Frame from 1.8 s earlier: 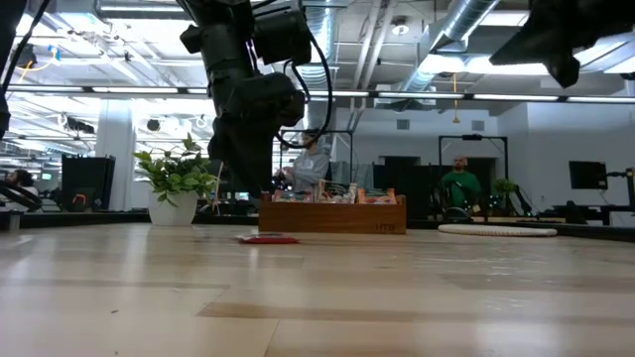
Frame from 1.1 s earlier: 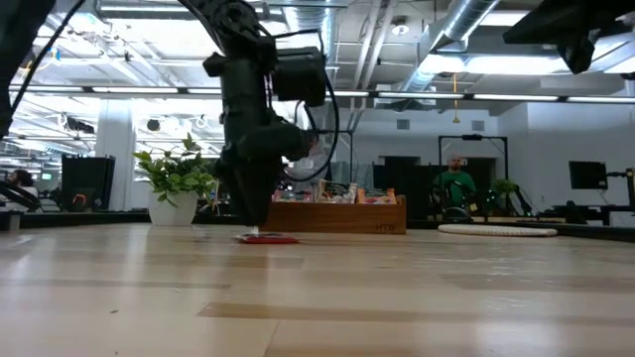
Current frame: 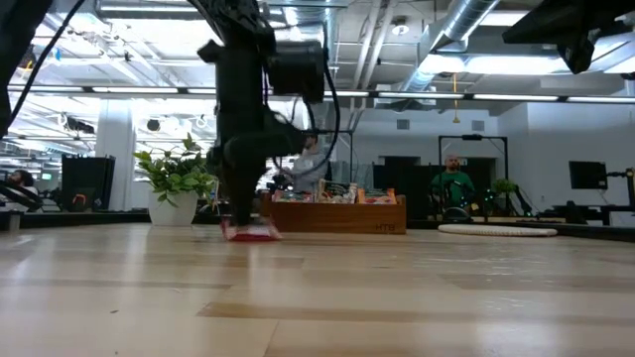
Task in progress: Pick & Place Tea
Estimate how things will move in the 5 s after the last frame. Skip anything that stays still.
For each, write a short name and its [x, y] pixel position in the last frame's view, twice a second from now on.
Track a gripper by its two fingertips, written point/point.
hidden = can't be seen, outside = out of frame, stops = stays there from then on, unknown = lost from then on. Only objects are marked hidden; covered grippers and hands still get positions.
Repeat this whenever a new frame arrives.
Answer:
red tea packet: [251, 230] [269, 198] [287, 166] [291, 179] [291, 190] stops
robot's left gripper: [243, 233]/[243, 233] [277, 141]/[277, 141] [285, 142]/[285, 142] [289, 168]/[289, 168] [289, 174]/[289, 174] [293, 176]/[293, 176] [291, 178]/[291, 178] [288, 180]/[288, 180] [289, 172]/[290, 177] [263, 114]/[268, 115] [203, 88]/[209, 81]
robot's right gripper: [503, 39]/[503, 39] [503, 39]/[503, 39] [503, 39]/[503, 39] [502, 38]/[502, 38] [502, 38]/[502, 38] [502, 38]/[502, 38] [502, 38]/[502, 38] [502, 38]/[502, 38] [502, 38]/[502, 38] [509, 54]/[509, 54] [528, 29]/[528, 29]

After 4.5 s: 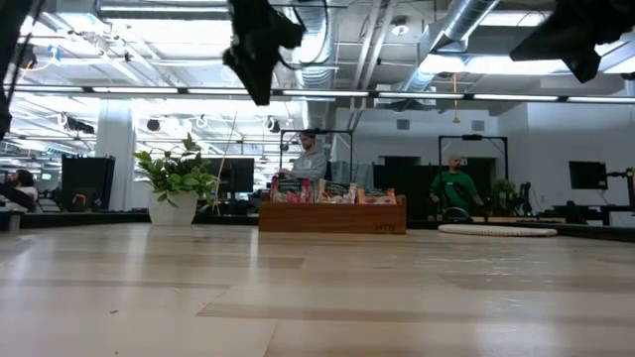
robot's left gripper: [263, 114]/[268, 115] [203, 88]/[209, 81] [173, 65]/[172, 45] [168, 86]/[164, 66] [158, 107]/[154, 88] [158, 84]/[153, 63] [149, 74]/[140, 52] stops
robot's right gripper: [509, 54]/[509, 54] [528, 29]/[528, 29] [549, 1]/[549, 1] outside [503, 19]/[503, 19] [427, 43]/[427, 43] [318, 108]/[318, 108] [314, 157]/[314, 157] [333, 171]/[333, 171] [330, 169]/[330, 169] [308, 144]/[308, 144]

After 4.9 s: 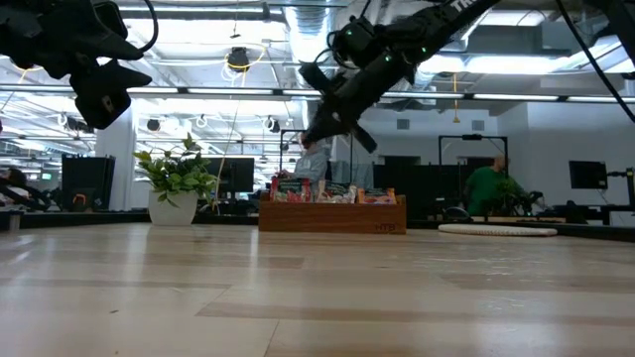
robot's left gripper: [149, 76]/[140, 55] [149, 77]/[140, 56] [147, 76]/[138, 54] [147, 76]/[138, 54] [147, 76]/[138, 54] [146, 75]/[137, 53] [145, 75]/[136, 53] [142, 74]/[133, 50] [156, 18]/outside [155, 16]/outside outside
robot's right gripper: [302, 143]/[302, 143] [332, 150]/[332, 150] [323, 171]/[323, 171] [328, 172]/[328, 172] [325, 182]/[325, 182] [311, 172]/[311, 172] [354, 68]/[354, 68] outside [501, 81]/[501, 81] [550, 97]/[550, 97] outside

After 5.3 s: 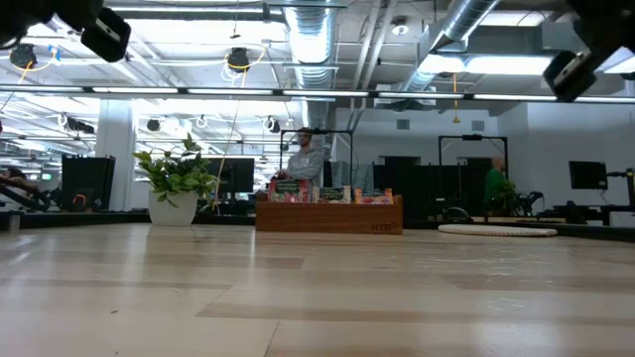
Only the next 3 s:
robot's left gripper: outside outside [109, 4]/outside [128, 53]/[106, 34] [133, 75]/[114, 59] stops

